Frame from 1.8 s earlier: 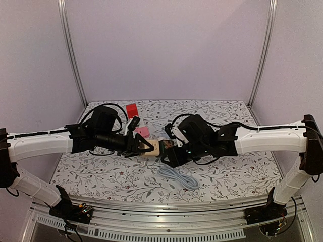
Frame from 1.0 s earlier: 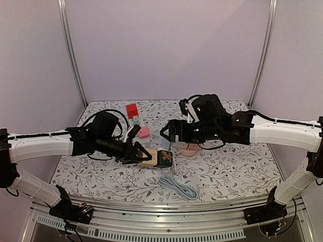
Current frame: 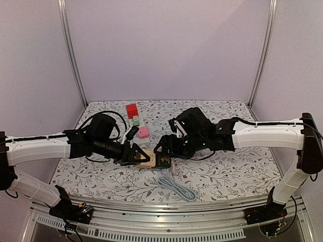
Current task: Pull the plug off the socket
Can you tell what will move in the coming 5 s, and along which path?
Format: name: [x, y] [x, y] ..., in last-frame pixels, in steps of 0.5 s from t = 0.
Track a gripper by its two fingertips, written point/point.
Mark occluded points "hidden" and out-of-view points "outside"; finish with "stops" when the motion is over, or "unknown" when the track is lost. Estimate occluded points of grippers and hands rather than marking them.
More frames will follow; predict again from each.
robot's right gripper: [155, 151]/[169, 154] [156, 156]/[170, 159] [156, 158]/[166, 160] [154, 159]/[165, 160] [155, 157]/[165, 157] [156, 156]/[167, 158] [158, 155]/[169, 155] [170, 149]/[177, 149] [162, 150]/[177, 150] [154, 162]/[168, 161] [152, 162]/[163, 161]

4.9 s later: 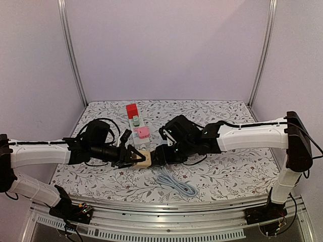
beige cube adapter: [142, 159] [142, 158] [141, 156] [140, 155] [141, 156] [141, 150] [108, 150] [86, 152] [85, 156] [83, 156] [83, 155]
dark green cube socket: [158, 158] [158, 156] [157, 154] [156, 153] [158, 154] [164, 150] [167, 146] stops
light blue plug with bundled cable: [176, 182] [175, 180] [173, 180] [172, 179] [178, 177] [181, 177] [184, 172] [185, 169] stops
light blue power strip: [166, 141] [166, 141] [166, 141] [166, 141] [166, 140] [167, 137] [168, 134] stops
robot's left gripper: [139, 162]/[145, 159] [138, 161]/[144, 157] [137, 159]/[143, 156] [136, 157]/[142, 154] [138, 158]/[143, 155] [139, 153]/[143, 149] [96, 148]/[104, 143] [80, 157]/[88, 150] [81, 159]/[88, 151] [77, 162]/[89, 149] [64, 155]/[77, 142]
robot's right gripper: [152, 162]/[163, 161] [153, 160]/[164, 158] [152, 157]/[164, 157] [152, 154]/[163, 155] [156, 156]/[167, 154] [162, 151]/[173, 151] [168, 147]/[180, 147] stops

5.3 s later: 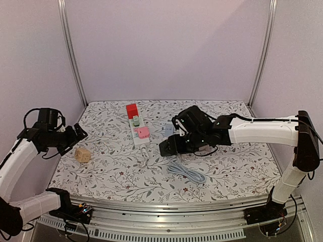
dark green cube socket: [167, 149] [151, 157] [149, 159] [148, 160] [147, 161] [146, 161] [145, 161] [145, 162] [144, 162] stops
light blue plug with bundled cable: [186, 171] [177, 176] [175, 176] [174, 176] [173, 176] [171, 177] [169, 178] [168, 180] stops
light blue power strip: [169, 133] hidden hidden hidden [164, 138] stops
robot's left gripper: [73, 146]/[87, 135] [100, 147]/[113, 138] [110, 153]/[123, 145] [123, 160]/[138, 154] [131, 162]/[147, 155] [132, 161]/[149, 154] [133, 161]/[150, 155] [133, 161]/[151, 155] [136, 156]/[153, 152] [135, 159]/[150, 155] [135, 160]/[150, 156]
robot's right gripper: [165, 150]/[175, 149] [150, 159]/[160, 158] [140, 160]/[156, 159] [152, 151]/[170, 150] [161, 163]/[174, 159] [159, 170]/[168, 167] [160, 170]/[163, 168] [158, 173]/[159, 173] stops

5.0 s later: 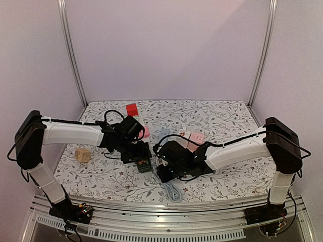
robot's left gripper: [136, 160]/[151, 156] [138, 159]/[149, 156] [129, 161]/[147, 156] [132, 164]/[149, 157] [134, 165]/[150, 159] [132, 163]/[151, 158] [131, 165]/[149, 160] [134, 163]/[147, 159] [133, 163]/[147, 159] [134, 162]/[146, 158] [130, 164]/[142, 160]
robot's right gripper: [158, 174]/[159, 174] [160, 173]/[161, 172] [155, 167]/[164, 164] [152, 166]/[157, 165] [145, 169]/[149, 167] [148, 170]/[156, 168] [163, 163]/[173, 159] [165, 162]/[175, 158] [167, 163]/[177, 160] [168, 163]/[178, 159] [169, 158]/[179, 156]

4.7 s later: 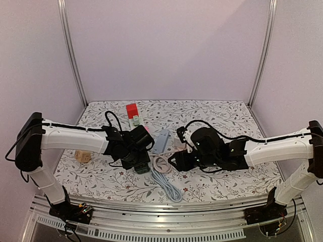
dark green cube socket: [141, 165] [140, 163] [150, 159] [152, 158] [152, 158] [151, 158] [151, 158] [150, 158] [149, 157] [150, 155] [147, 158]
robot's left gripper: [133, 163]/[146, 158] [134, 161]/[145, 157] [148, 155]/[157, 151] [150, 155]/[159, 151] [151, 155]/[159, 151] [150, 154]/[158, 150] [150, 155]/[158, 151] [149, 154]/[157, 152] [147, 153]/[156, 152] [148, 152]/[158, 152] [145, 156]/[154, 154]
robot's right gripper: [169, 161]/[179, 157] [166, 157]/[176, 155] [157, 152]/[166, 152] [160, 157]/[168, 157] [158, 157]/[167, 158] [158, 157]/[165, 157] [158, 158]/[164, 157] [158, 158]/[164, 159] [157, 157]/[163, 158] [159, 157]/[165, 158] [156, 159]/[161, 160]

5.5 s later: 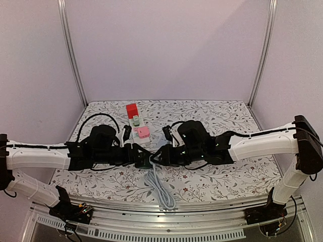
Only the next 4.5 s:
dark green cube socket: [143, 160] [142, 156] [141, 159] [139, 163] [138, 163] [138, 159] [138, 155] stops
light blue plug with bundled cable: [159, 187] [156, 184] [157, 186] [155, 189] [154, 189] [156, 185] [157, 181] [156, 181] [154, 183] [153, 183]
robot's left gripper: [141, 157]/[149, 154] [139, 153]/[149, 151] [139, 157]/[149, 155] [137, 160]/[147, 157] [136, 160]/[145, 157] [139, 153]/[147, 149] [136, 150]/[143, 147] stops
robot's right gripper: [152, 158]/[157, 159] [151, 156]/[157, 157] [150, 160]/[156, 161] [148, 162]/[153, 164] [147, 162]/[152, 163] [151, 154]/[156, 155] [147, 151]/[153, 151] [146, 151]/[154, 152] [143, 152]/[152, 153] [144, 153]/[150, 153]

